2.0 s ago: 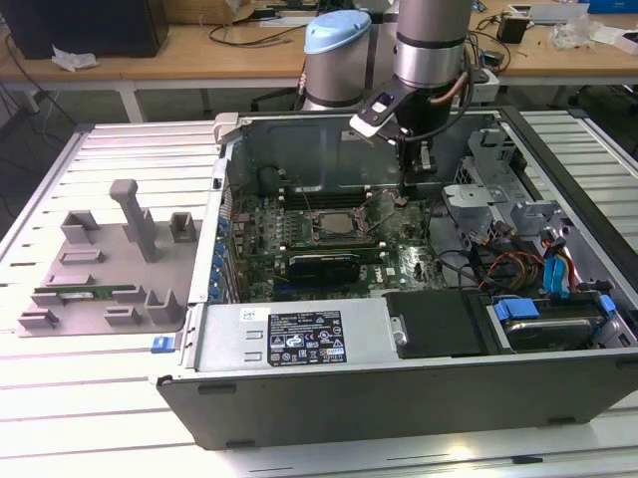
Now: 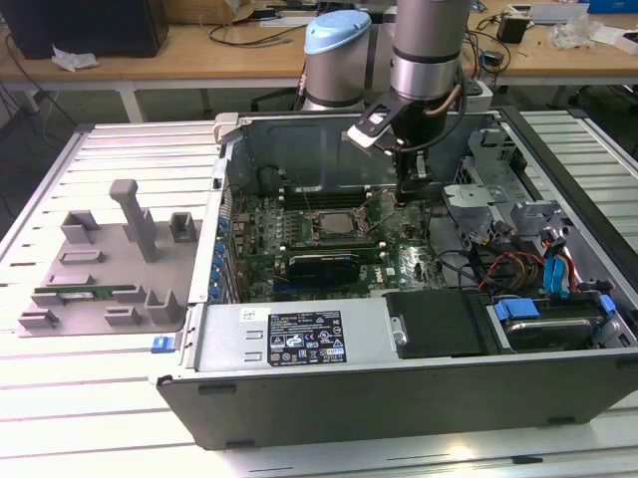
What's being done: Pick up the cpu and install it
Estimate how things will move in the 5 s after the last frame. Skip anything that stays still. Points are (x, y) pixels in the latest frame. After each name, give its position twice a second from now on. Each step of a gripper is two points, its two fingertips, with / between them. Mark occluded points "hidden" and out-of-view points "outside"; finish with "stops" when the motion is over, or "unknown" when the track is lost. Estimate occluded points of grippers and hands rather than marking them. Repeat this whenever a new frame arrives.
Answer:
metal CPU socket locking lever: (381, 221) (378, 219) (376, 218) (373, 216) (370, 214) (363, 219) (355, 226) (346, 232) stops
metal CPU socket load plate: (358, 218) (354, 219) (349, 219) (345, 219) (341, 220) stops
gripper: (404, 203)/(403, 203) (402, 203)/(402, 203) (398, 203)/(398, 203) (394, 203)/(394, 203) (385, 204)/(385, 203) (377, 204)/(377, 204) (371, 204)/(371, 204) (368, 204)/(367, 204) (367, 204)/(367, 204) (364, 204)/(364, 204) (362, 205)/(362, 205)

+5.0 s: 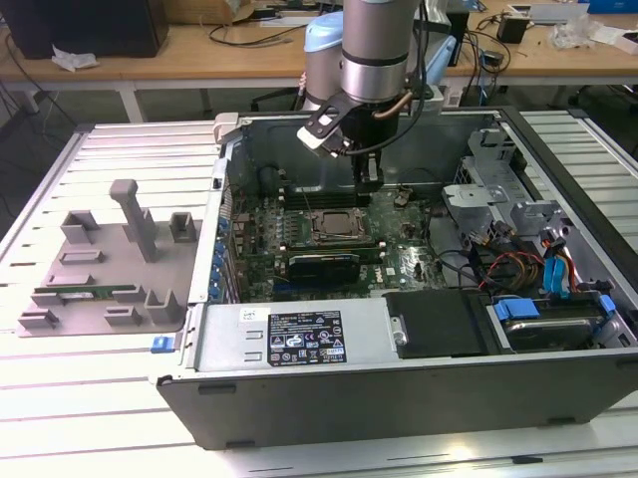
gripper: (362, 205)/(362, 205) (359, 208)/(359, 207) (351, 209)/(351, 209) (342, 210)/(342, 210) stops

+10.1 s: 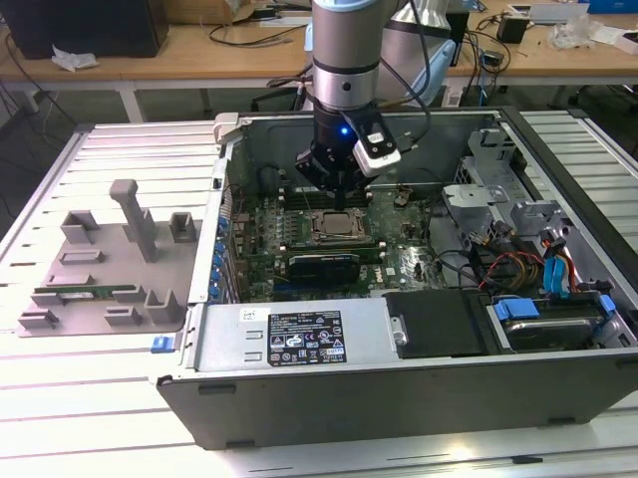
gripper: (341, 209)/(340, 209) (340, 209)/(340, 209) (340, 209)/(340, 209) (340, 211)/(339, 211) (337, 213)/(337, 213) (332, 216)/(332, 216) (329, 220)/(328, 220) (323, 224)/(322, 224) (320, 227)/(319, 227) stops

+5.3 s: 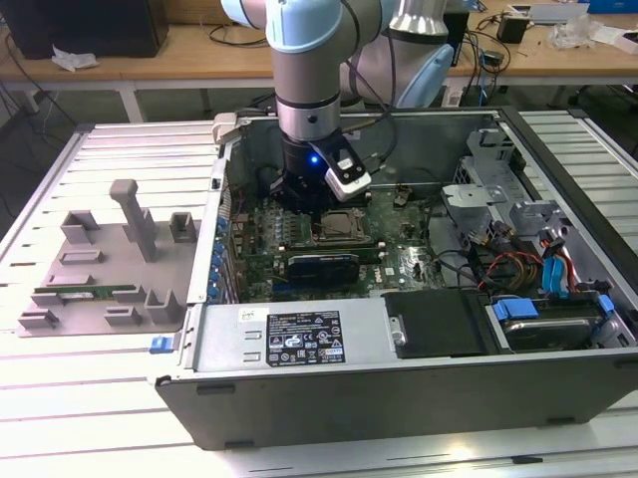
gripper: (316, 228)/(316, 228) (316, 227)/(316, 227) (316, 225)/(316, 226) (316, 221)/(316, 221) (317, 220)/(316, 220) (328, 220)/(327, 220) (338, 220)/(338, 220) (338, 216)/(338, 216) stops

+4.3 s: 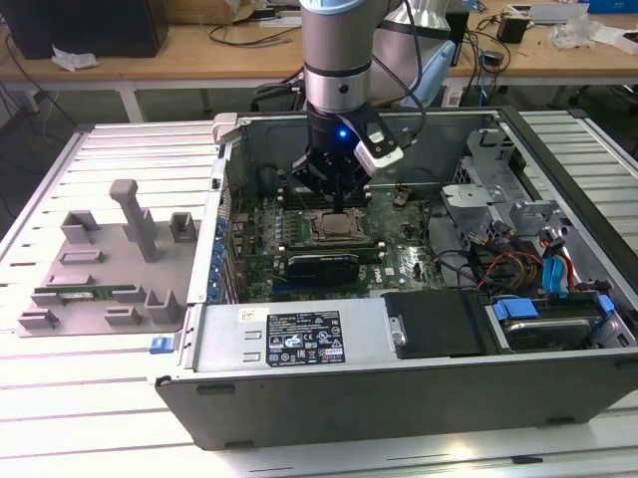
gripper: (339, 211)/(338, 211) (339, 211)/(338, 211) (339, 211)/(338, 211) (331, 211)/(330, 211) (321, 211)/(321, 211) (319, 211)/(318, 212) (319, 211)/(318, 211) (319, 208)/(318, 208) (313, 208)/(313, 208) (304, 208)/(304, 208) (299, 202)/(298, 202)

